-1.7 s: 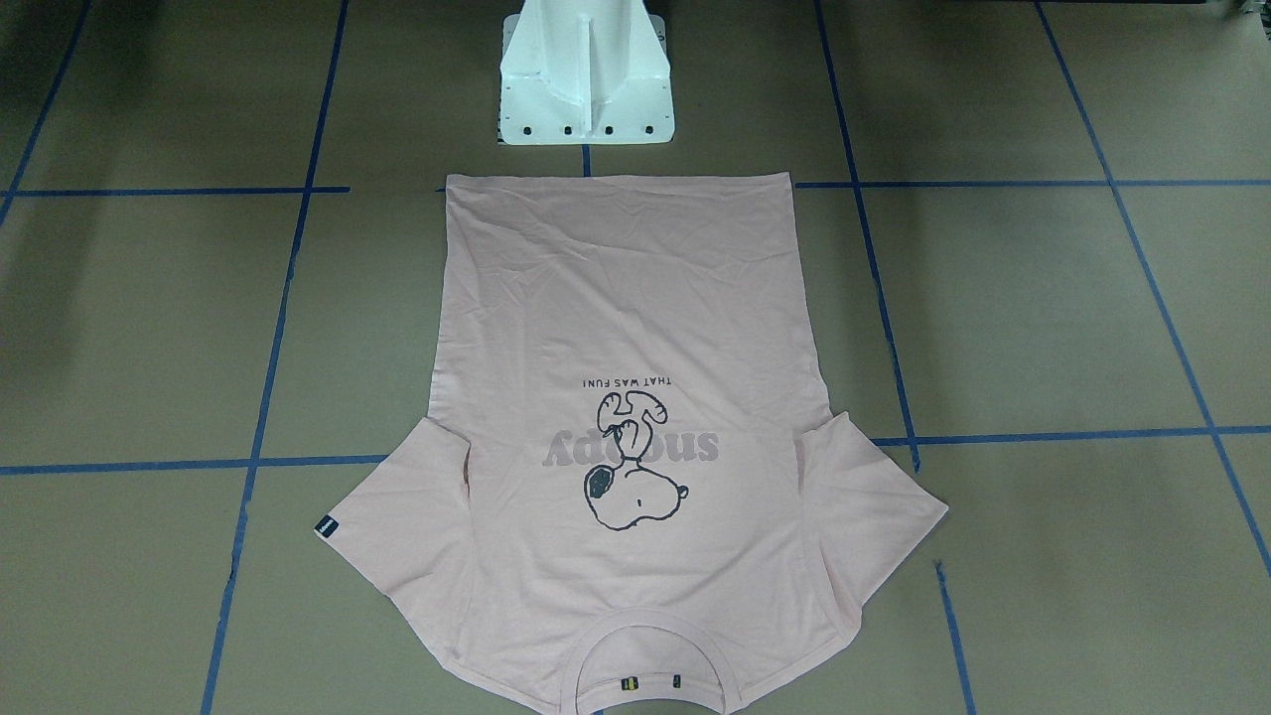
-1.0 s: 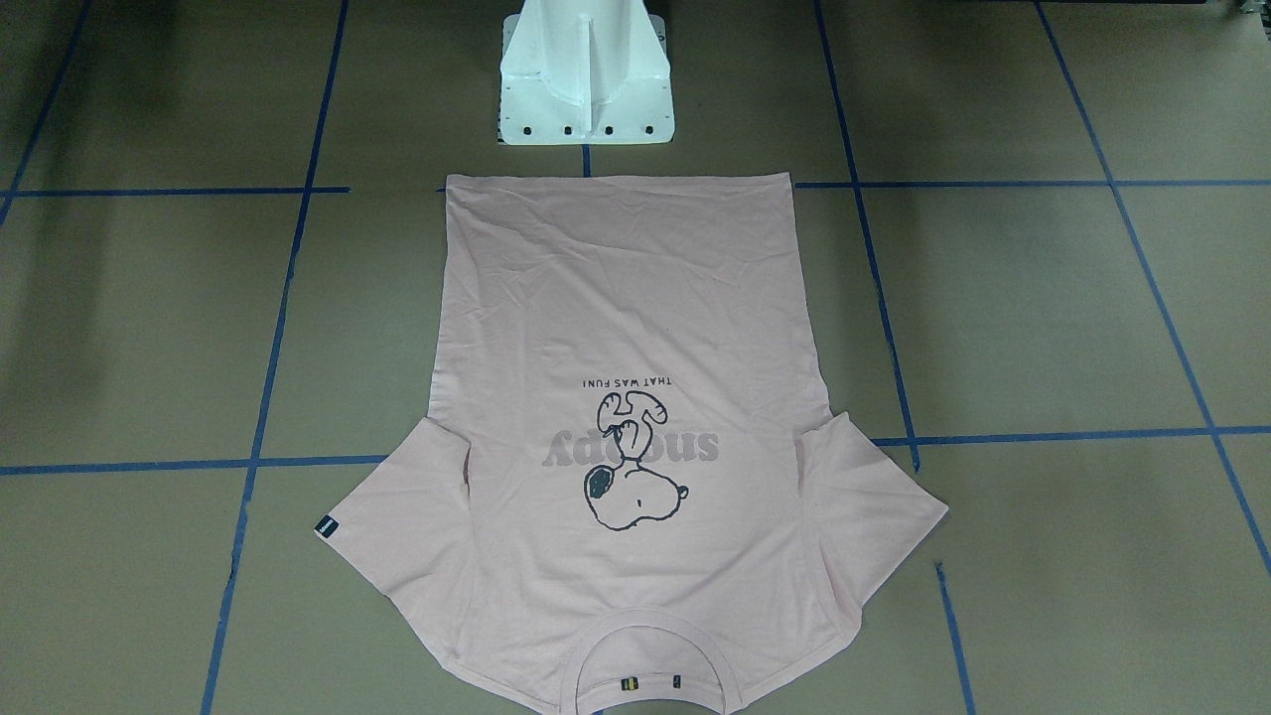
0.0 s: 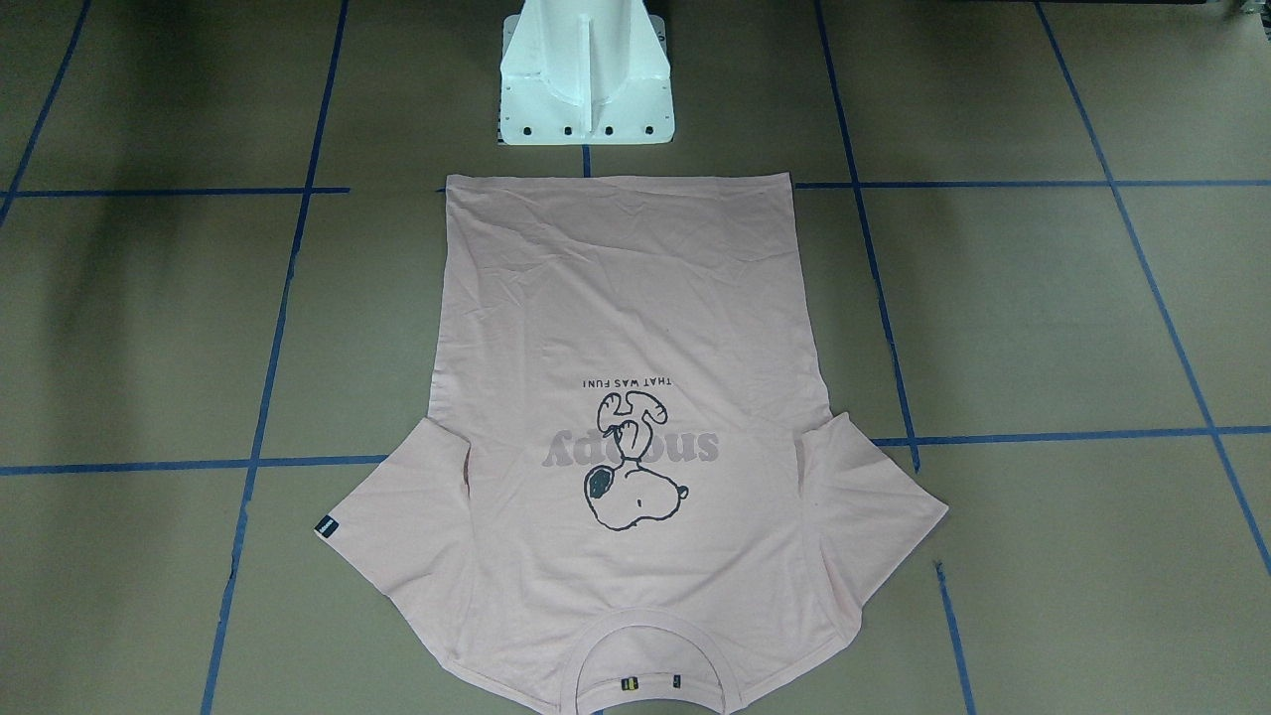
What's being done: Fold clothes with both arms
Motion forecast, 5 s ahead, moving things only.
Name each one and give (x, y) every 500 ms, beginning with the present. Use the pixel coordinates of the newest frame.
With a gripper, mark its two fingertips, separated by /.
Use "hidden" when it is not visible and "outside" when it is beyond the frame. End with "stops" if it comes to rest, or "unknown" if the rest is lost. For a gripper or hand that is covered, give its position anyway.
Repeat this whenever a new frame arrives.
robot's left gripper: outside outside/(1221, 408) (1174, 461)/(1083, 414) (1169, 461)/(1078, 414) stops
robot's right gripper: outside (13, 412)/outside (229, 525)/(142, 538) (332, 530)/(260, 536) (342, 532)/(289, 536) (352, 536)/(306, 539) (355, 531)/(320, 533) (352, 537)/(350, 537) (432, 531)/(431, 531) (517, 506)/(515, 505) (547, 511)/(489, 506)

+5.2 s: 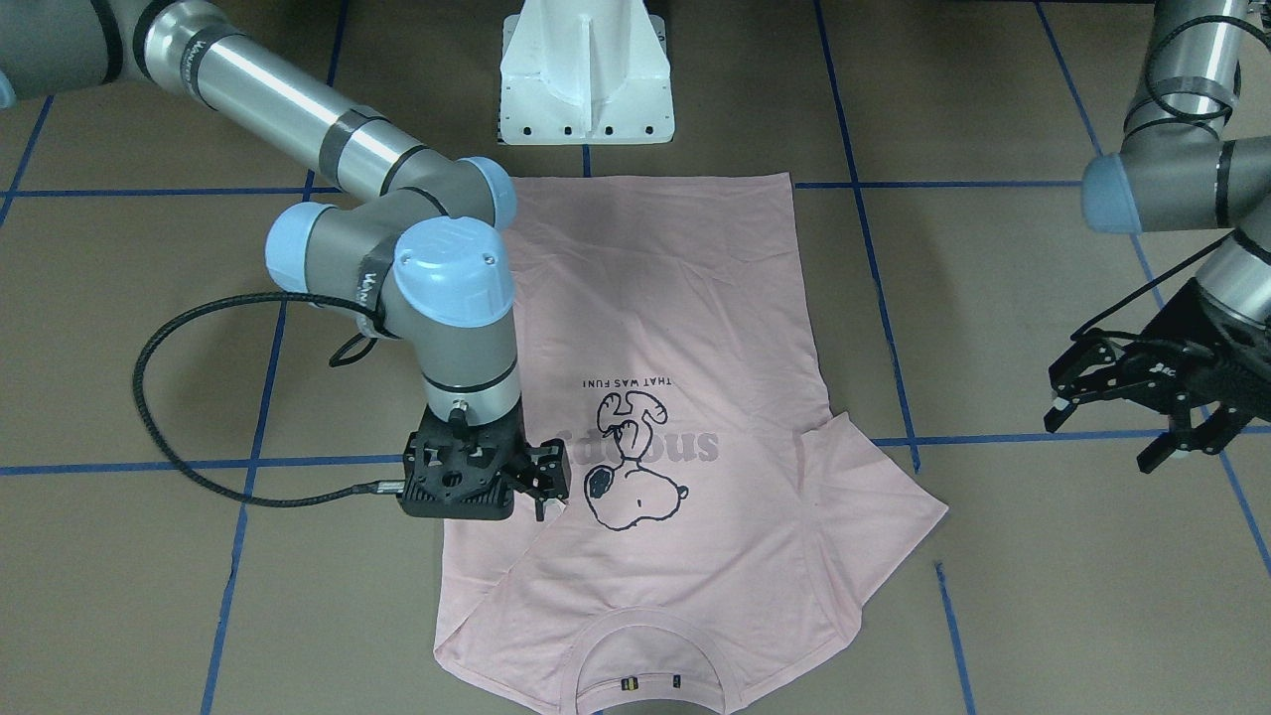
robot's left gripper: (1139, 466)/(1051, 427) (1030, 477)/(962, 461) (961, 513)/(919, 510) (954, 520)/(913, 517) (949, 516)/(909, 512) (941, 514)/(914, 511) (920, 512)/(919, 512) (844, 519)/(843, 519) (741, 501)/(739, 501) (759, 488)/(710, 485) (799, 410)/(724, 393)
robot's right gripper: (539, 517)/(459, 514) (373, 525)/(277, 543) (287, 499)/(189, 523) (282, 499)/(184, 522) (279, 499)/(181, 521) (278, 499)/(180, 521) (278, 499)/(180, 521) (278, 498)/(180, 521) (279, 498)/(182, 520) (295, 487)/(199, 507) (394, 370)/(313, 379)

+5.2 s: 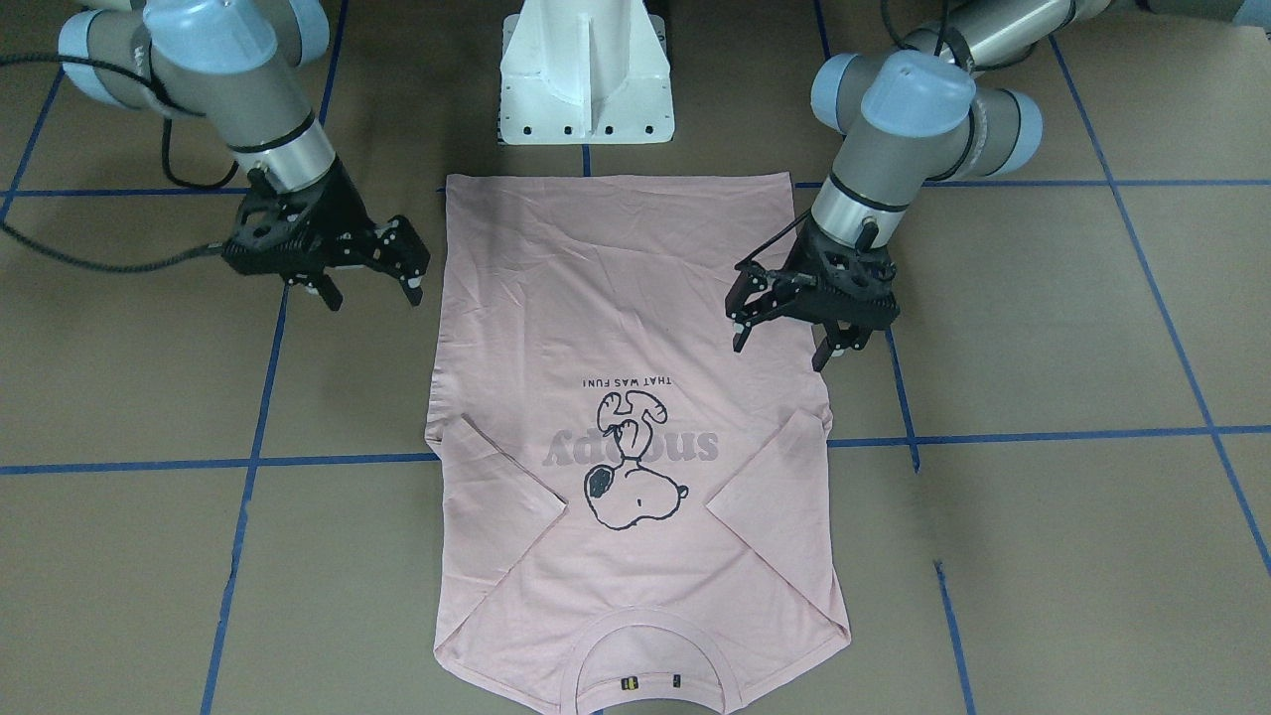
robot's left gripper: (811, 368)/(738, 349) (812, 259)/(751, 246) (789, 207)/(750, 206) (799, 192)/(763, 193) (788, 184)/(761, 184) (771, 180)/(770, 180) (765, 173)/(765, 173) stops
robot's right gripper: (418, 303)/(343, 308) (443, 199)/(384, 198) (461, 164)/(410, 163) (463, 160)/(412, 160) (463, 160)/(412, 160) (464, 159)/(414, 159) (478, 169)/(443, 166) (485, 184)/(450, 178) (479, 194)/(444, 187) (474, 198)/(443, 192) (469, 197)/(452, 193)

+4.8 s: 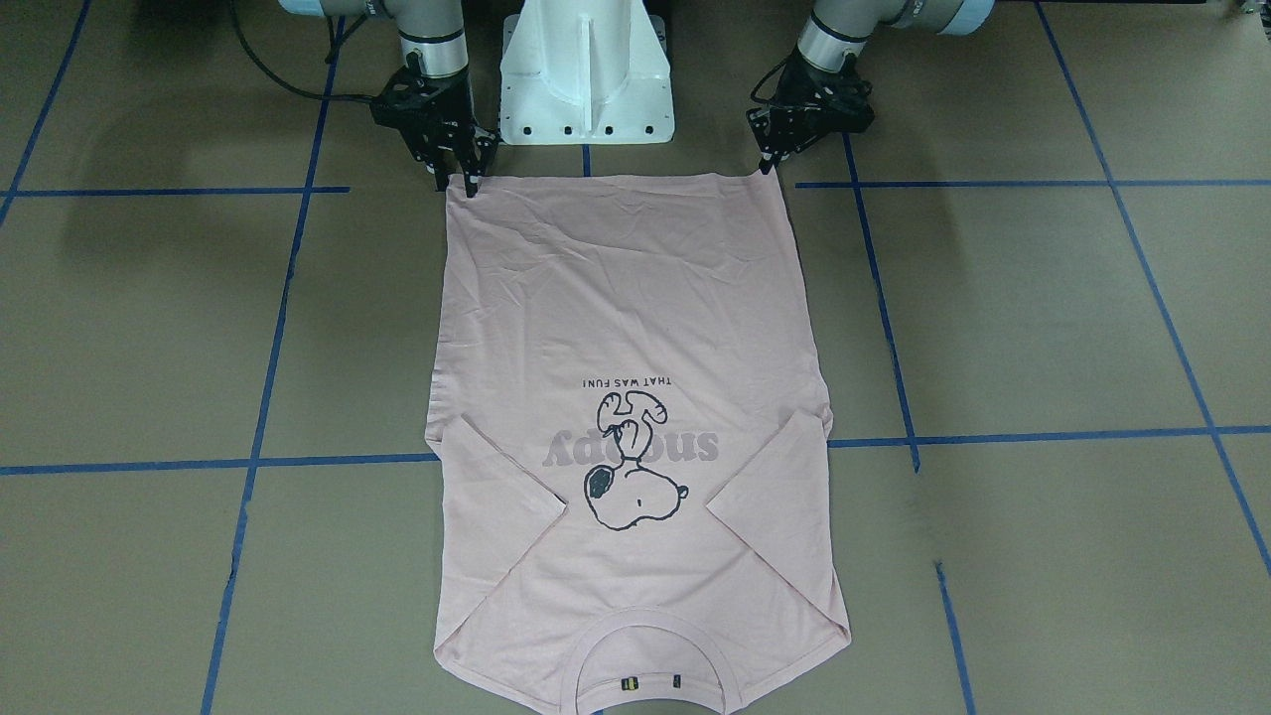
pink Snoopy T-shirt: (633, 447) (633, 447) (630, 414) (629, 384) (632, 386) (634, 388) (639, 394) (644, 402) stops
robot's left gripper: (764, 172)/(763, 172) (764, 173)/(763, 173) (754, 143)/(753, 143) (754, 16)/(753, 15) (746, 46)/(745, 46) (767, 208)/(766, 208) (826, 310)/(825, 310) (849, 388)/(847, 388) (876, 418)/(847, 419) (909, 386)/(832, 379) (888, 301)/(820, 295)
robot's right gripper: (473, 198)/(445, 192) (463, 193)/(462, 193) (460, 173)/(460, 173) (425, 74)/(424, 73) (426, 74)/(425, 74) (461, 240)/(460, 239) (464, 338)/(464, 338) (455, 440)/(454, 440) (472, 494)/(435, 487) (496, 481)/(414, 476) (477, 464)/(393, 464)

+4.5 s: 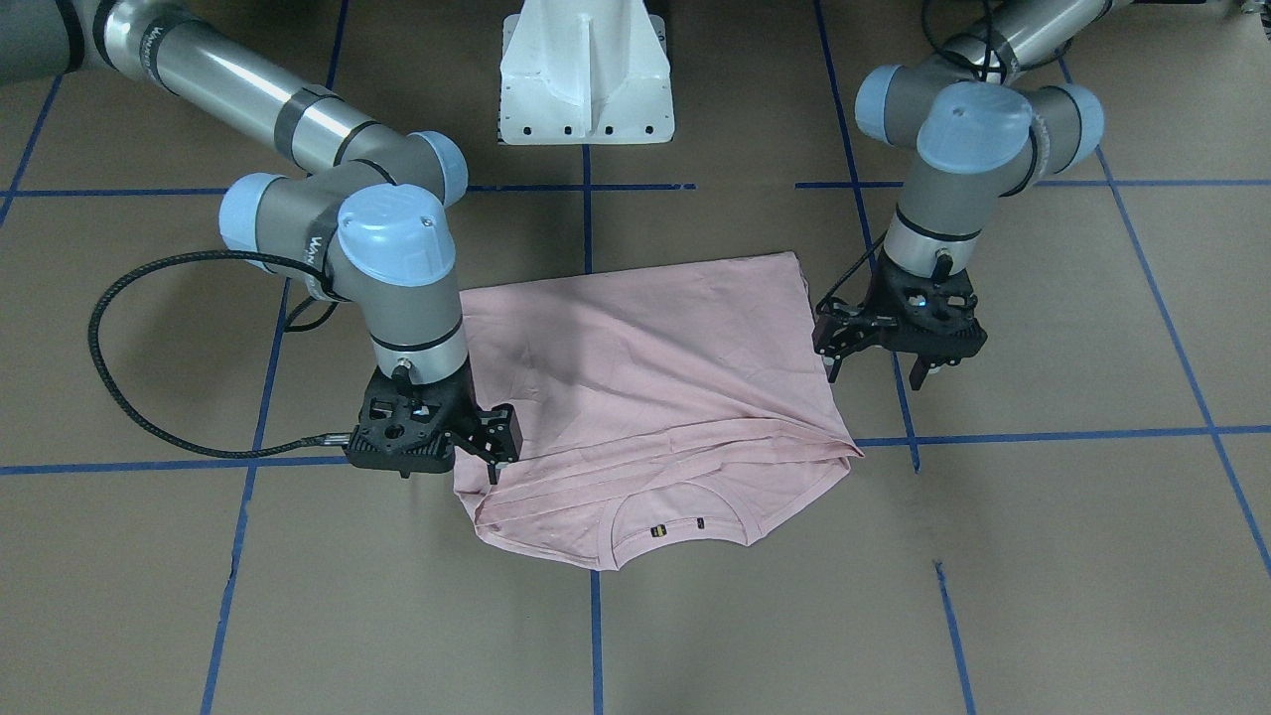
pink Snoopy T-shirt: (643, 407) (643, 407) (643, 407) (643, 407) (643, 407) (643, 407) (643, 407) (643, 407) (647, 410) (687, 436) (726, 461)
robot's left gripper: (909, 384)/(833, 377) (886, 299)/(819, 294) (829, 273)/(781, 273) (810, 263)/(765, 263) (786, 259)/(760, 259) (785, 259)/(765, 259) (791, 260)/(770, 260) (791, 262)/(775, 262) (783, 262)/(783, 262) (836, 296)/(836, 296) (933, 447)/(932, 447)
robot's right gripper: (495, 481)/(413, 476) (477, 464)/(393, 464) (474, 464)/(390, 463) (465, 459)/(382, 459) stops

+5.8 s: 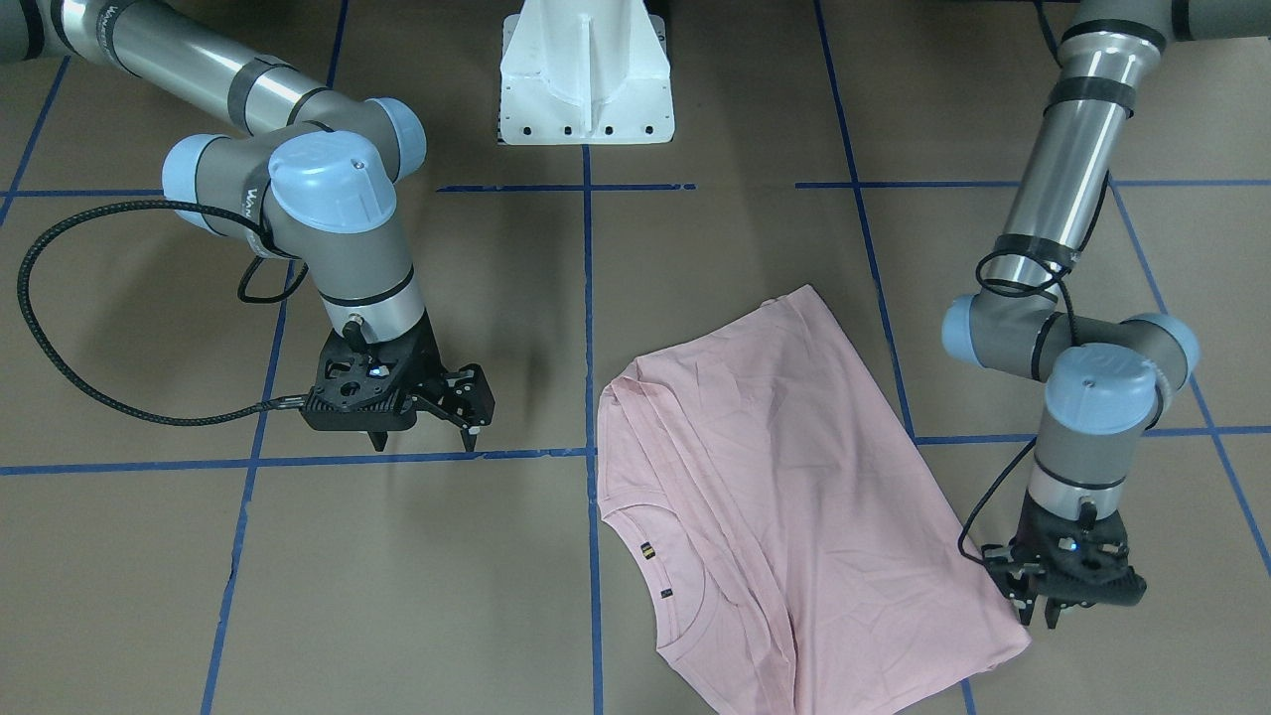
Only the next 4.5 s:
pink Snoopy T-shirt: (794, 520) (794, 520) (794, 520) (794, 520) (794, 520) (794, 520) (787, 515) (715, 477) (657, 430) (629, 383)
robot's left gripper: (1038, 624)/(1029, 622) (1068, 601)/(989, 581) (1068, 594)/(984, 572) (1069, 590)/(985, 568) (1070, 588)/(986, 565) (1073, 582)/(989, 560) (1074, 581)/(990, 559) (1071, 580)/(988, 557) (1062, 578)/(978, 555) (1013, 555)/(935, 534)
robot's right gripper: (471, 449)/(388, 449) (545, 441)/(473, 430) (621, 433)/(562, 417) (648, 419)/(595, 405) (643, 416)/(598, 404) (628, 415)/(606, 410) (621, 411)/(619, 411) (562, 390)/(559, 389) (511, 295)/(509, 295) (529, 233)/(527, 233)

